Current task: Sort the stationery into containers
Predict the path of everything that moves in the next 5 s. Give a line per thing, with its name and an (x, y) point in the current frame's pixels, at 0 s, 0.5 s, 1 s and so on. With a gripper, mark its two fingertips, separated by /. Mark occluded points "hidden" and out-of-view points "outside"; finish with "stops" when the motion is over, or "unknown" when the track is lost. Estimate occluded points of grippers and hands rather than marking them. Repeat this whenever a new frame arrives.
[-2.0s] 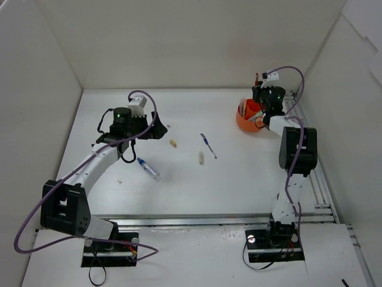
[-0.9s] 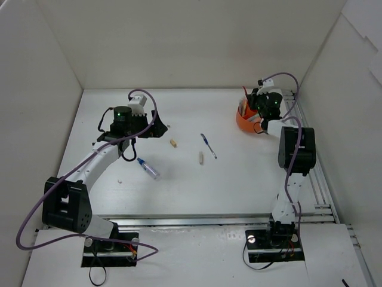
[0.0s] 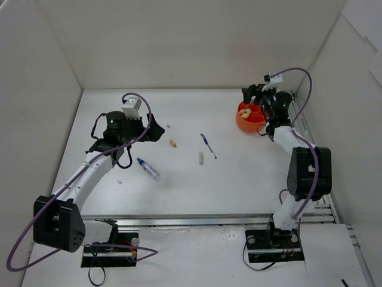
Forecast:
blue pen: (208, 146) (208, 146) (208, 146) (208, 146) (210, 140) (228, 115) (256, 104) (261, 106) (260, 107) (264, 103) (261, 107)
robot's left gripper: (147, 128)/(164, 130) (144, 133)/(161, 135) (142, 141)/(159, 143) (137, 143)/(155, 145) (135, 145)/(154, 147) (134, 146)/(152, 148) (142, 141)/(159, 143) (145, 141)/(162, 142) (148, 140)/(164, 141) stops
robot's right gripper: (242, 88)/(256, 85) (212, 112)/(230, 106) (200, 134)/(217, 130) (199, 140)/(210, 137) (204, 140)/(204, 140) (228, 106)/(229, 106) (262, 95)/(263, 95) (260, 104)/(261, 104) (259, 102)/(259, 102) (265, 94)/(266, 95) (261, 100)/(263, 100)

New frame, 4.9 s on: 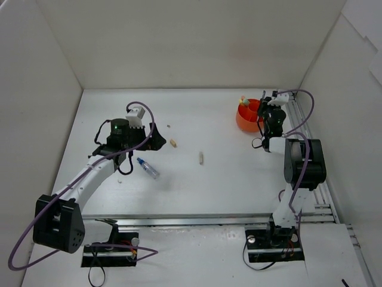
robot's left gripper: (149, 139)/(166, 140) (147, 137)/(164, 139) (141, 149)/(158, 151) (130, 157)/(149, 156) (125, 160)/(144, 157) (124, 160)/(144, 156) (124, 161)/(143, 157) (126, 153)/(146, 150) (132, 146)/(152, 145) (136, 144)/(155, 143) (136, 143)/(155, 142)
robot's right gripper: (262, 99)/(263, 99) (253, 98)/(271, 101) (224, 97)/(245, 92) (196, 148)/(215, 143) (193, 155)/(208, 152) (200, 156)/(200, 156) (205, 139)/(206, 139) (232, 111)/(232, 110) (239, 111)/(239, 110) (240, 110)/(241, 110) (238, 114)/(244, 108)

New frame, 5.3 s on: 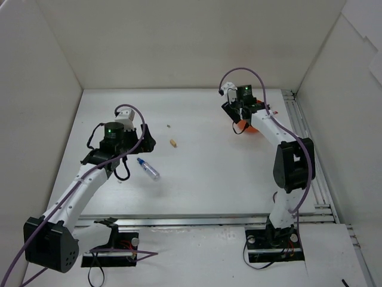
small yellow eraser: (173, 143) (173, 143) hidden hidden hidden hidden hidden hidden (233, 124) hidden hidden
robot's left gripper: (136, 142)/(155, 141) (127, 153)/(147, 150) (119, 161)/(139, 157) (121, 165)/(140, 160) (123, 164)/(142, 157) (128, 157)/(146, 151) (130, 155)/(148, 149) (132, 152)/(150, 146) (132, 152)/(151, 146) (131, 152)/(150, 146) (129, 152)/(147, 146)
robot's right gripper: (234, 115)/(243, 108) (177, 129)/(191, 117) (166, 146)/(178, 139) (179, 137)/(180, 137) (233, 99)/(234, 99) (240, 108)/(241, 108) (242, 112)/(243, 112) (238, 117)/(248, 110) (227, 115)/(241, 106) (210, 125)/(228, 122) (220, 121)/(237, 122)

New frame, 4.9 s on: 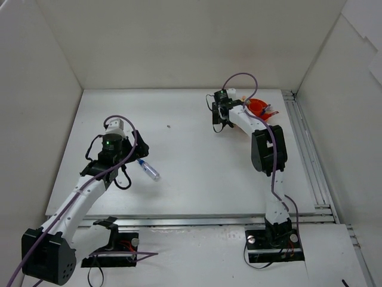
clear bottle with blue cap: (149, 169) (149, 169) (149, 169) (149, 169) (149, 169) (149, 169) (149, 169) (149, 169) (150, 169) (152, 168) (157, 166)
robot's left gripper: (129, 152)/(147, 146) (129, 153)/(148, 148) (130, 154)/(148, 148) (130, 153)/(149, 148) (129, 152)/(148, 147) (128, 153)/(147, 148) (128, 154)/(147, 148) (131, 158)/(149, 151) (137, 167)/(151, 158) (149, 161)/(150, 160) (156, 149)/(158, 148)
robot's right gripper: (219, 122)/(237, 122) (220, 123)/(234, 124) (228, 123)/(230, 124) (230, 118)/(232, 118) (249, 106)/(251, 105) (246, 109)/(248, 108) (238, 114)/(255, 106) (229, 113)/(251, 109) (229, 128)/(251, 127) (234, 133)/(257, 133) (205, 154)/(221, 146)

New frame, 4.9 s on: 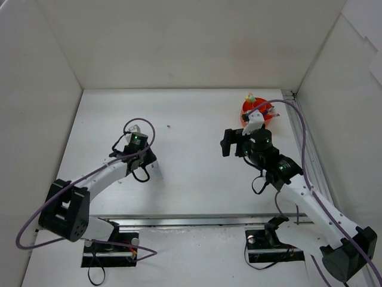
clear bottle with blue cap: (155, 167) (162, 164) (170, 161) (199, 140) (234, 113) (257, 96) (257, 97) (258, 98) (264, 96) (257, 100) (259, 107)
robot's left gripper: (153, 158)/(155, 157) (165, 146)/(167, 146) (171, 150)/(173, 150) (166, 151)/(175, 151) (147, 149)/(166, 149) (131, 153)/(152, 150) (125, 150)/(146, 146) (126, 150)/(147, 146) (127, 149)/(148, 145) (130, 148)/(151, 145) (130, 147)/(150, 143)
robot's right gripper: (220, 143)/(241, 139) (180, 166)/(191, 155) (164, 169)/(173, 159) (166, 168)/(169, 165) (202, 131)/(207, 129) (257, 97)/(262, 96) (254, 93)/(259, 92) (253, 96)/(258, 94) (261, 94)/(266, 93) (253, 99)/(258, 98) (251, 95)/(268, 93)

